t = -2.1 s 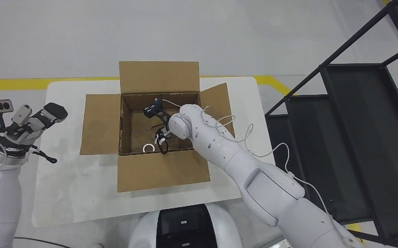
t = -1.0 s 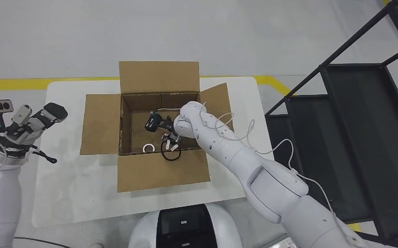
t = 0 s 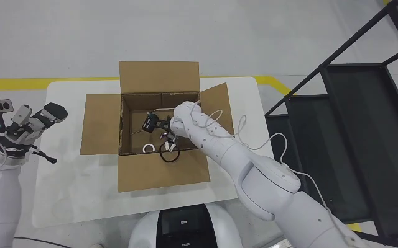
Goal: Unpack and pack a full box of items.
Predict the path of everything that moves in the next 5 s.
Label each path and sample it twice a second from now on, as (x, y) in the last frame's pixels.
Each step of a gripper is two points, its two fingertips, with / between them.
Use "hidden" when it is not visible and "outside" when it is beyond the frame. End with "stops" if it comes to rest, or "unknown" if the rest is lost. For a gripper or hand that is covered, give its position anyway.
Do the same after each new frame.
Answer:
small L-shaped metal part: hidden (158, 129) (166, 123) (200, 113) (237, 106) (249, 117) (245, 130) (242, 135) (241, 137) hidden hidden
robot's right gripper: (169, 137)/(169, 136) (163, 129)/(163, 128) (169, 127)/(169, 126) (201, 120)/(202, 119) (241, 108)/(241, 107) (250, 122)/(251, 122) (246, 137)/(247, 137) (236, 136)/(254, 137) (241, 114)/(273, 115) (203, 116)/(235, 97) (165, 139)/(185, 113)

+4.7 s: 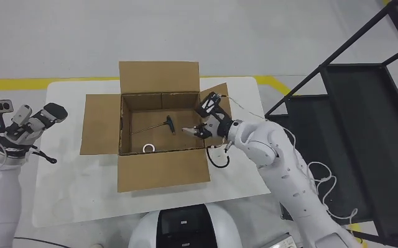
green T-handle hex key: (159, 126) (159, 126) (159, 126) (159, 126) (159, 126) (159, 126) (159, 126) (159, 126) (159, 123) (159, 119) (159, 116)
robot's right gripper: (182, 133)/(206, 105) (158, 137)/(179, 111) (154, 134)/(177, 111) (154, 135)/(177, 112) (153, 136)/(176, 117) (158, 132)/(174, 119) (158, 132)/(177, 120) (161, 130)/(174, 123) (168, 126)/(168, 126) (167, 117)/(167, 116) (172, 112)/(173, 112)

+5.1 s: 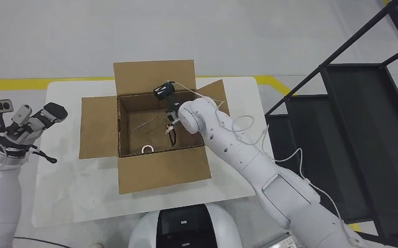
green T-handle hex key: (160, 116) (161, 113) (174, 104) (192, 100) (209, 96) (223, 113) (236, 135) (243, 148) (243, 150) stops
robot's right gripper: (173, 113)/(173, 112) (178, 108)/(179, 108) (192, 102)/(193, 102) (190, 103)/(191, 102) (211, 96)/(212, 95) (256, 116)/(257, 116) (255, 139)/(255, 138) (255, 144)/(256, 144) (255, 147)/(256, 147) (249, 152)/(261, 146) (246, 139)/(271, 128)

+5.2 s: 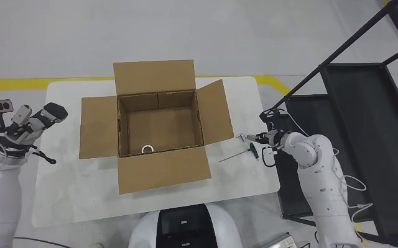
robot's right gripper: (246, 138)/(270, 127) (246, 138)/(271, 127) (240, 136)/(259, 124) (245, 127)/(246, 118) (235, 144)/(231, 122) (234, 142)/(230, 121) (179, 147)/(192, 113) (171, 145)/(188, 110) (171, 145)/(188, 110) (171, 145)/(188, 110) (155, 141)/(168, 102)

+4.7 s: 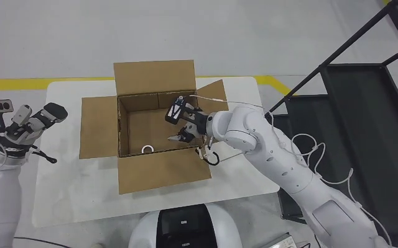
robot's left gripper: (63, 105)/(24, 109) (63, 105)/(24, 109) (63, 105)/(24, 109) (63, 105)/(24, 109) (63, 105)/(24, 109) (63, 105)/(24, 109) (63, 105)/(24, 109) (63, 105)/(24, 109) (63, 105)/(24, 109) (52, 107)/(27, 100) (83, 128)/(81, 121)
robot's right gripper: (169, 143)/(185, 107) (145, 146)/(154, 107) (139, 148)/(139, 111) (138, 150)/(137, 114) (142, 151)/(141, 116) (142, 152)/(142, 121) (145, 153)/(146, 131) (146, 154)/(146, 136) (140, 155)/(143, 124) (127, 148)/(130, 115) (128, 140)/(133, 107)

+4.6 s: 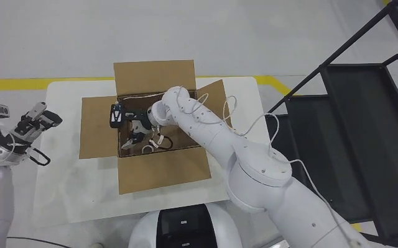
open cardboard box: (159, 126) (159, 127) (159, 128) (159, 130) (161, 136) (163, 141) stops
white tape roll: (147, 150) (148, 152) (149, 153) (150, 155) (152, 160) (153, 165) (154, 167) (154, 167) (154, 167) (155, 162) (155, 152)
robot's left gripper: (58, 112)/(42, 104) (88, 129)/(87, 123) (99, 138)/(95, 134) (105, 156)/(105, 156) (109, 168)/(109, 168) (103, 165)/(97, 163) (78, 145)/(53, 143) (67, 138)/(30, 138) stops
robot's right gripper: (124, 151)/(126, 117) (129, 139)/(135, 106) (127, 142)/(134, 109) (130, 139)/(141, 105) (135, 144)/(147, 108) (137, 146)/(147, 111) (156, 157)/(162, 123) (154, 168)/(155, 135) (152, 172)/(153, 140) (152, 167)/(154, 150) (155, 150)/(155, 148)

